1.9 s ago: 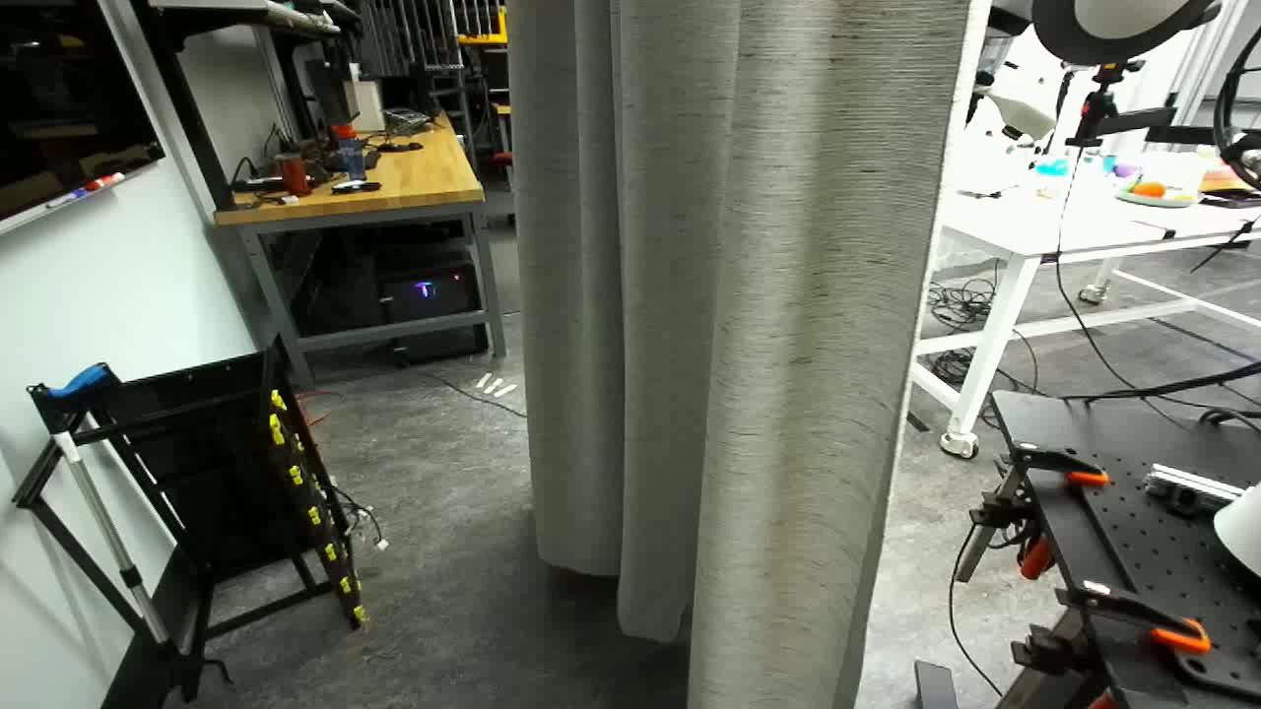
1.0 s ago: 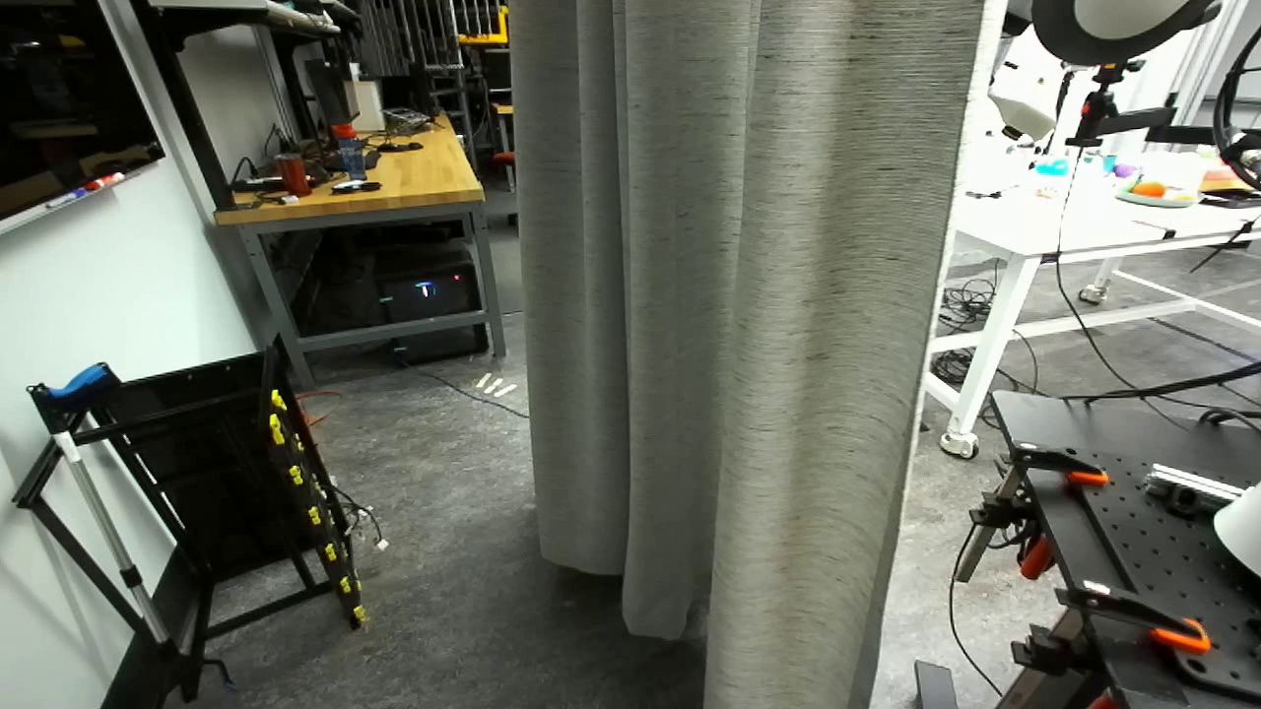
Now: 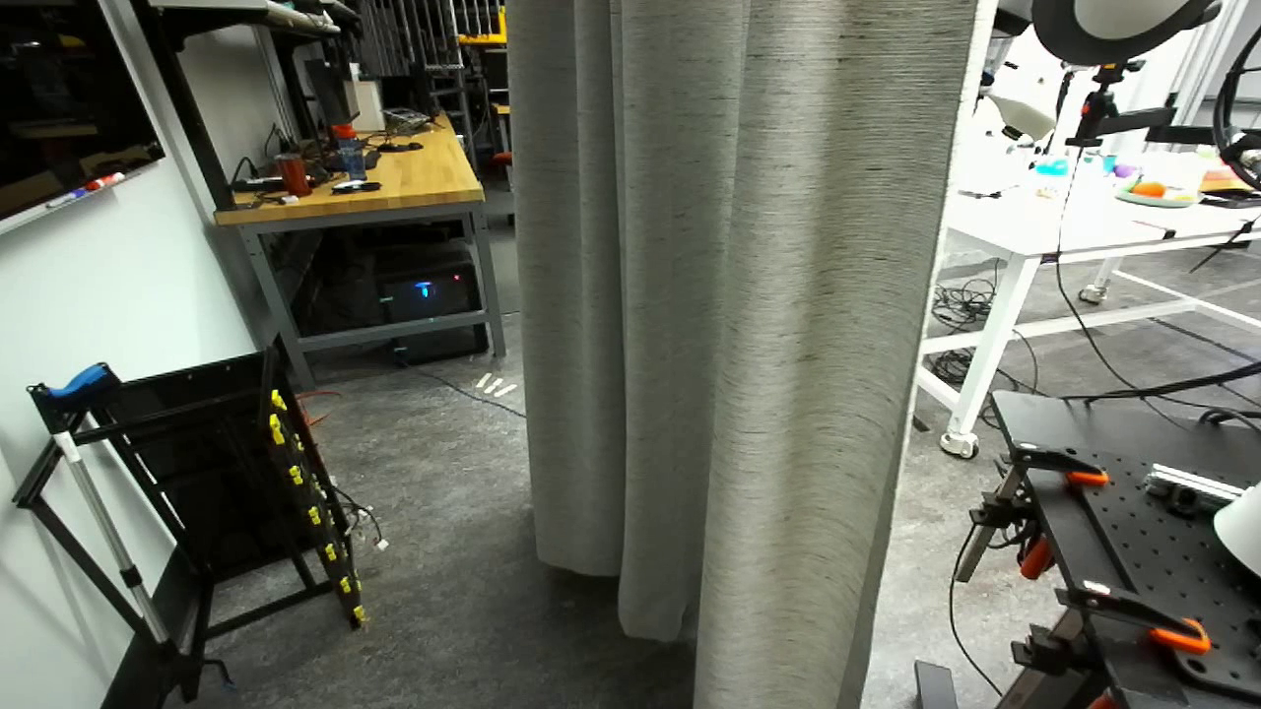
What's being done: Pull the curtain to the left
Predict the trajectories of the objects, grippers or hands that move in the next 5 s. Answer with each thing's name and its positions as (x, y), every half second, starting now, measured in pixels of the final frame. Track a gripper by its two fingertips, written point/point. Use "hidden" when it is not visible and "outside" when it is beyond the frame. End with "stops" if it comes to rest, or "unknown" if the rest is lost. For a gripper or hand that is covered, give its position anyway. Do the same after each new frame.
gray curtain: (733, 325) (725, 325) (725, 325) (730, 325) (735, 325) (740, 325) (750, 324) (764, 322) (772, 320) stops
robot gripper: (938, 167)/(891, 130) (938, 167)/(891, 130) (938, 167)/(891, 130) (924, 180)/(879, 139) (917, 202)/(873, 158) (934, 236)/(888, 189) (945, 258)/(895, 213) (958, 282)/(903, 235) (961, 300)/(902, 252) (944, 317)/(885, 264) (933, 350)/(874, 294)

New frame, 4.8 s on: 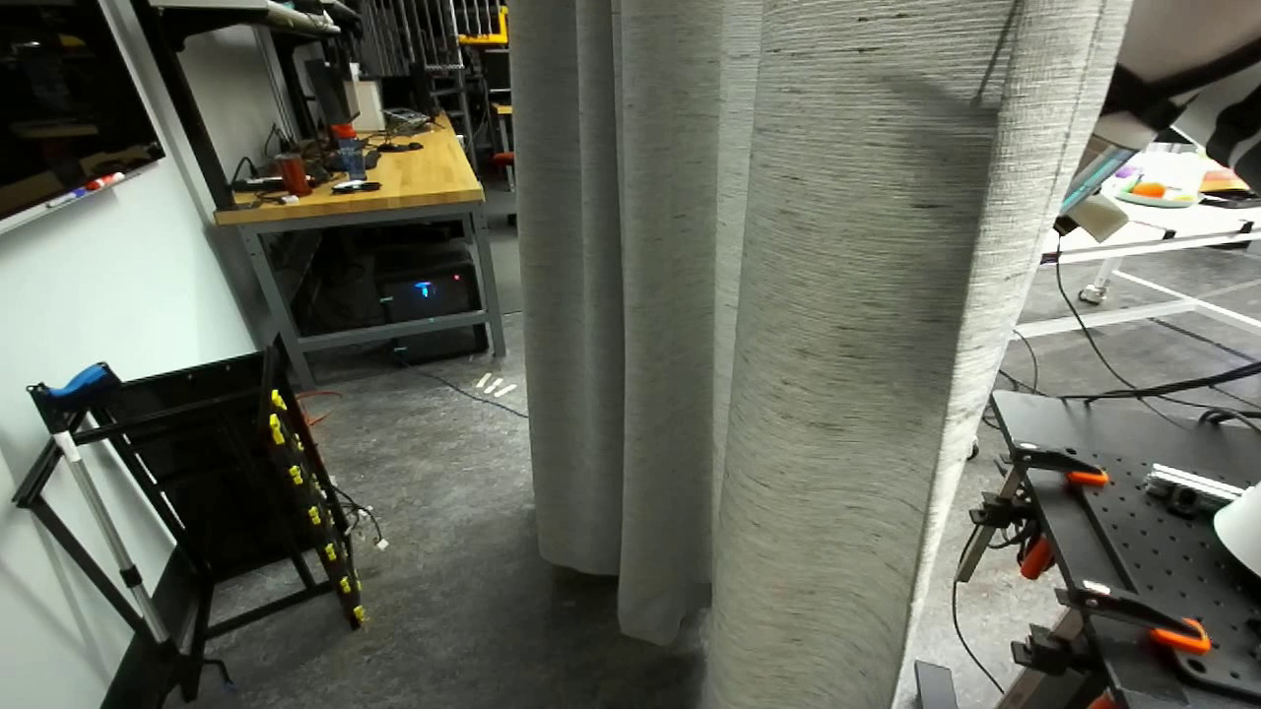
gray curtain: (778, 321) (776, 321) (750, 321) (725, 321) (725, 322) (741, 323) (731, 324) (721, 325) (711, 325) (707, 325) (727, 325)
robot gripper: (940, 341)/(881, 286) (923, 363)/(864, 308) (898, 324)/(842, 268) (876, 286)/(823, 228) (882, 271)/(829, 212) (903, 263)/(850, 204) (895, 228)/(844, 170) (888, 194)/(839, 137) (865, 176)/(815, 119) (851, 177)/(799, 119) (890, 234)/(831, 173)

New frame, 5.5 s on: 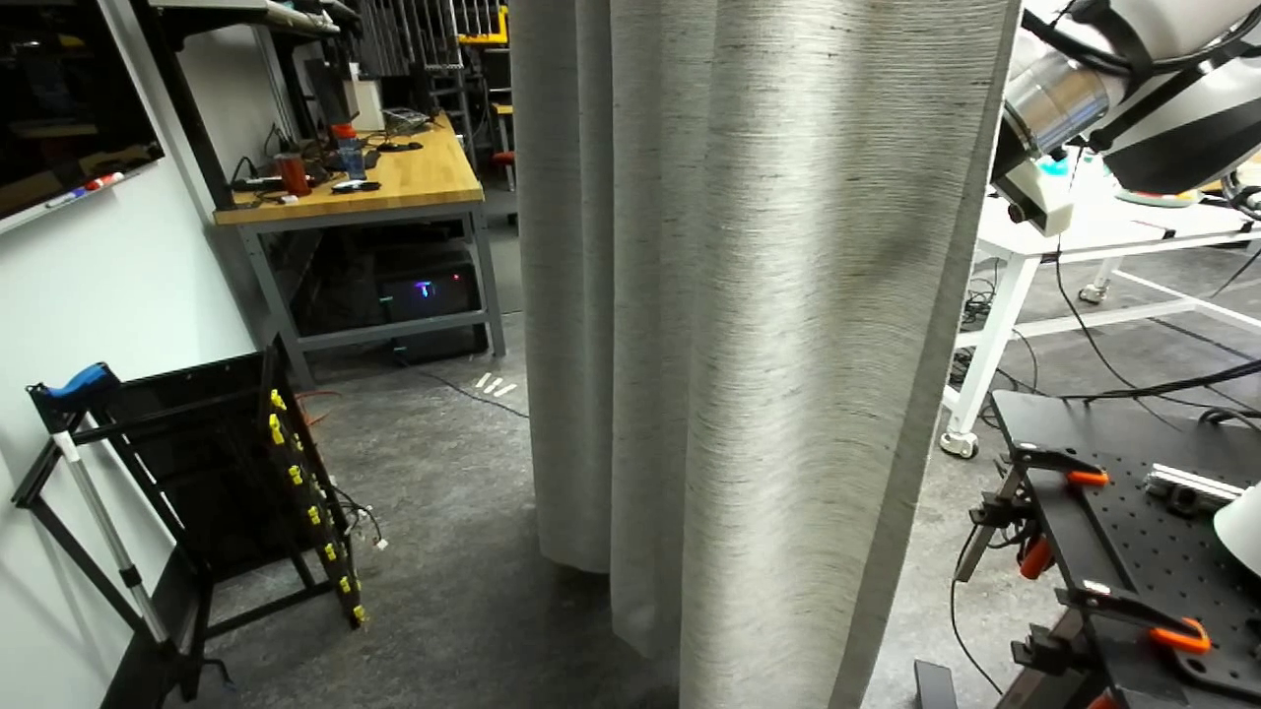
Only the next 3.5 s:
gray curtain: (745, 325) (778, 328) (896, 345) (918, 345) stops
robot gripper: (926, 288)/(861, 223) (982, 346)/(898, 289) (1113, 404)/(1025, 335) (1196, 407)/(1105, 330) (1206, 376)/(1123, 303) (1133, 325)/(1069, 261) (1059, 197)/(1010, 138) (1054, 98)/(1005, 39)

